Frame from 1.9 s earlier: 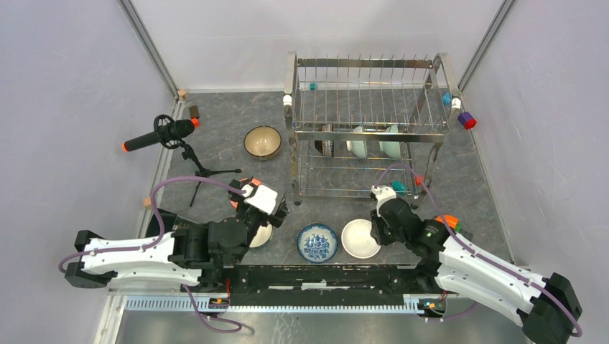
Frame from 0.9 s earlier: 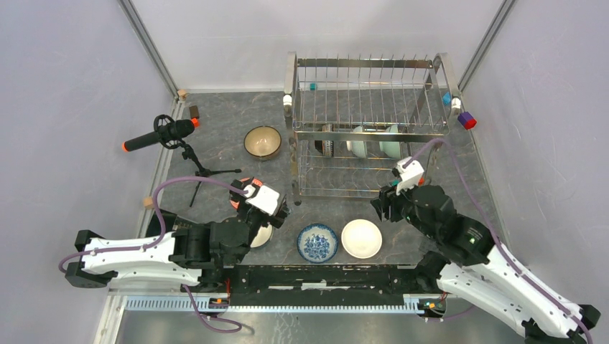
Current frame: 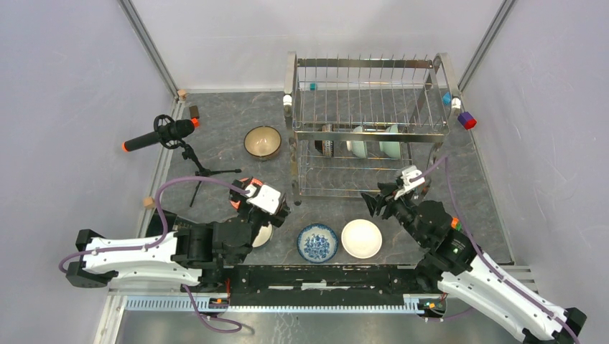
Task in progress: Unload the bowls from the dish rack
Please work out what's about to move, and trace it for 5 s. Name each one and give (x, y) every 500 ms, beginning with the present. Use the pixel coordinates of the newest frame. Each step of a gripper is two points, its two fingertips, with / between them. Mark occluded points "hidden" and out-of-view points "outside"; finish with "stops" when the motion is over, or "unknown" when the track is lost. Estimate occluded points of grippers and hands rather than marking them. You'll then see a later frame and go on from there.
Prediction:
metal dish rack: (367, 122) (367, 122) (367, 122) (370, 117) (373, 108) (378, 96) (381, 90) stops
plain pale green bowl: (390, 142) (390, 142) (390, 142) (393, 141) (397, 138) (402, 128) (403, 124) stops
pale green footed bowl: (357, 142) (357, 142) (357, 142) (361, 139) (366, 133) (372, 121) (374, 116) stops
dark brown patterned bowl: (324, 141) (324, 141) (324, 141) (328, 136) (334, 126) (342, 113) (344, 108) stops
robot's left gripper: (255, 177)/(285, 193) (262, 168)/(291, 177) (282, 171)/(300, 175) (292, 158)/(301, 159) (294, 140)/(300, 140) (297, 120)/(303, 120) (295, 113)/(314, 115) (289, 123)/(316, 128) (277, 148)/(304, 156) (286, 159)/(312, 173) (284, 159)/(310, 173)
robot's right gripper: (362, 191)/(377, 184) (382, 187)/(398, 180) (382, 193)/(398, 185) (385, 197)/(401, 188) (398, 188)/(418, 182) (407, 182)/(431, 180) (405, 173)/(432, 174) (409, 166)/(435, 171) (417, 161)/(439, 169) (415, 163)/(425, 166) (408, 166)/(419, 169)

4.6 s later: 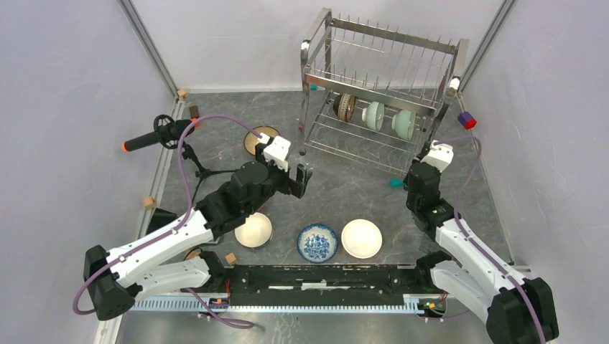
metal dish rack: (381, 90) (381, 90) (381, 90) (380, 91) (370, 92) (361, 95) stops
plain pale green bowl: (403, 124) (403, 124) (403, 124) (403, 126) (396, 130) (388, 135) stops
pale green footed bowl: (374, 116) (374, 116) (374, 116) (373, 117) (366, 120) (360, 123) stops
robot's left gripper: (285, 158)/(311, 172) (284, 159)/(310, 173) (286, 164)/(312, 179) (287, 164)/(312, 180) (286, 164)/(312, 179) (286, 164)/(312, 179) (286, 165)/(312, 181) (288, 167)/(314, 183) stops
robot's right gripper: (416, 164)/(422, 166) (409, 165)/(428, 171) (417, 160)/(432, 165) (417, 162)/(423, 164) (399, 169)/(404, 170) (378, 173)/(390, 174) (419, 158)/(440, 164) (439, 132)/(459, 140) (418, 104)/(445, 106) (421, 88)/(440, 88) (429, 93)/(435, 93)

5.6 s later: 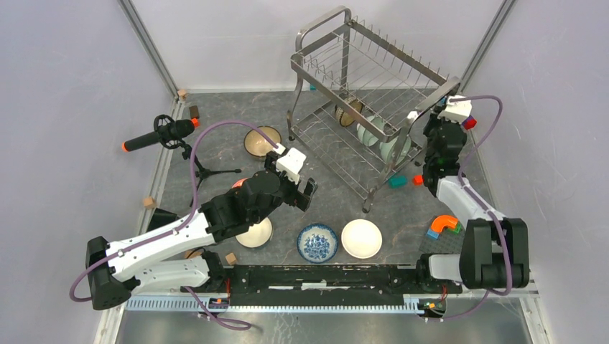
metal dish rack: (369, 103) (374, 106) (378, 106) (380, 103) (385, 97) (388, 92) (386, 89) (379, 89) stops
plain pale green bowl: (395, 148) (397, 160) (398, 168) (397, 169) (396, 168) (390, 164) (384, 160) (378, 156) stops
pale green footed bowl: (370, 131) (375, 137) (379, 142) (382, 143) (388, 143) (388, 138) (386, 134) (381, 130) stops
dark brown patterned bowl: (349, 112) (358, 114) (364, 118) (372, 118) (382, 116) (386, 112) (387, 108) stops
robot's left gripper: (292, 168)/(317, 185) (295, 168)/(320, 186) (334, 185)/(355, 204) (353, 184)/(364, 193) (351, 170)/(358, 175) (342, 156)/(349, 161) (331, 146)/(338, 151) (314, 139)/(330, 147) (319, 155)/(342, 169) (374, 164)/(398, 180) (400, 143)/(426, 155)
robot's right gripper: (438, 111)/(444, 113) (438, 129)/(445, 132) (438, 140)/(446, 144) (433, 145)/(442, 149) (430, 148)/(438, 152) (420, 148)/(428, 152) (397, 164)/(419, 171) (398, 172)/(424, 176) (403, 177)/(428, 182) (404, 192)/(427, 202) (403, 195)/(425, 205)

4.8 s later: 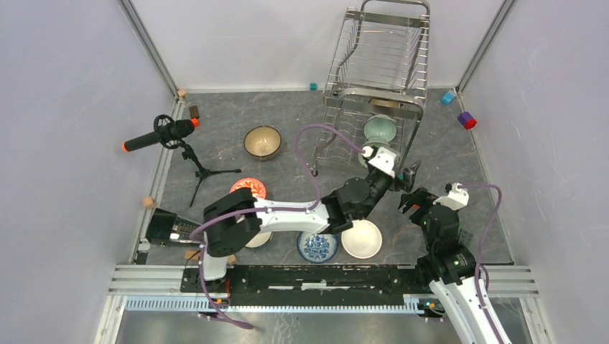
metal dish rack: (377, 89) (377, 89) (369, 89) (355, 93) (352, 95) (350, 98) (345, 99) (349, 101) (363, 103) (381, 105) (373, 100)
plain pale green bowl: (376, 155) (376, 155) (368, 155) (348, 156) (343, 159) (339, 162) (335, 163) (337, 164) (343, 165) (348, 166) (339, 160)
pale green footed bowl: (380, 129) (380, 129) (375, 130) (361, 135) (357, 140) (355, 144) (351, 146) (353, 147) (363, 150) (373, 152) (365, 146)
dark brown patterned bowl: (383, 105) (383, 105) (382, 106) (375, 112) (372, 117) (371, 122) (367, 124) (371, 126) (385, 132) (401, 138) (392, 133)
robot's left gripper: (394, 147)/(420, 162) (401, 138)/(414, 143) (400, 143)/(404, 145) (372, 151)/(375, 154) (357, 160)/(360, 163) (353, 163)/(356, 166) (350, 163)/(353, 166) (347, 164)/(350, 167) (348, 164)/(351, 166) (347, 157)/(350, 159) (335, 141)/(338, 143)
robot's right gripper: (403, 195)/(426, 205) (402, 195)/(424, 205) (401, 194)/(423, 203) (406, 179)/(429, 187) (408, 138)/(435, 145) (410, 89)/(435, 94) (401, 65)/(422, 69) (413, 72)/(418, 73) (438, 87)/(443, 89) (443, 114)/(447, 116) (424, 141)/(432, 145)

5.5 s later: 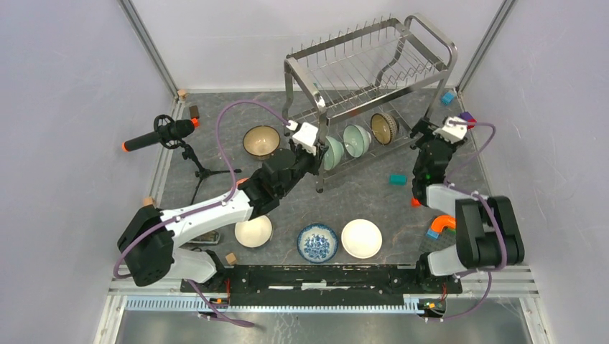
metal dish rack: (364, 95) (361, 96) (358, 97) (369, 100) (389, 106) (381, 109) (368, 111) (363, 111) stops
plain pale green bowl: (330, 153) (328, 154) (326, 155) (329, 152) (337, 146) (329, 146) (318, 149) stops
pale green footed bowl: (357, 141) (354, 141) (352, 141) (357, 145) (367, 151) (361, 153) (351, 154) stops
dark brown patterned bowl: (384, 127) (382, 128) (379, 128) (387, 137) (401, 155) (395, 158) (385, 157) stops
robot's left gripper: (322, 144)/(325, 145) (319, 147)/(321, 148) (318, 147)/(321, 148) (318, 146)/(320, 147) (313, 127)/(316, 128) (303, 128)/(306, 129) (289, 134)/(292, 135) (268, 148)/(288, 151) (258, 165)/(284, 168) (281, 192)/(305, 198) (254, 158)/(278, 156)
robot's right gripper: (422, 119)/(447, 131) (424, 86)/(448, 95) (424, 85)/(430, 87) (444, 108)/(449, 111) (450, 145)/(456, 148) (437, 149)/(443, 152) (421, 143)/(428, 145) (402, 156)/(420, 160) (395, 172)/(413, 174) (378, 195)/(393, 193) (376, 196)/(391, 194)

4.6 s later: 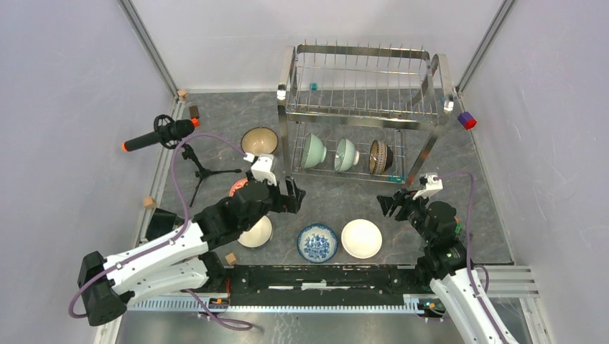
plain pale green bowl: (314, 151) (314, 151) (314, 151) (314, 151) (314, 151) (314, 151) (314, 151) (315, 148) (307, 143) (299, 137) (292, 132)
robot's left gripper: (278, 186)/(303, 191) (253, 153)/(275, 148) (272, 133)/(285, 125) (296, 139)/(305, 132) (310, 145)/(318, 141) (314, 148)/(318, 146) (317, 148)/(318, 147) (318, 143)/(318, 143) (318, 132)/(318, 132) (309, 126)/(309, 125) (292, 124)/(292, 123)

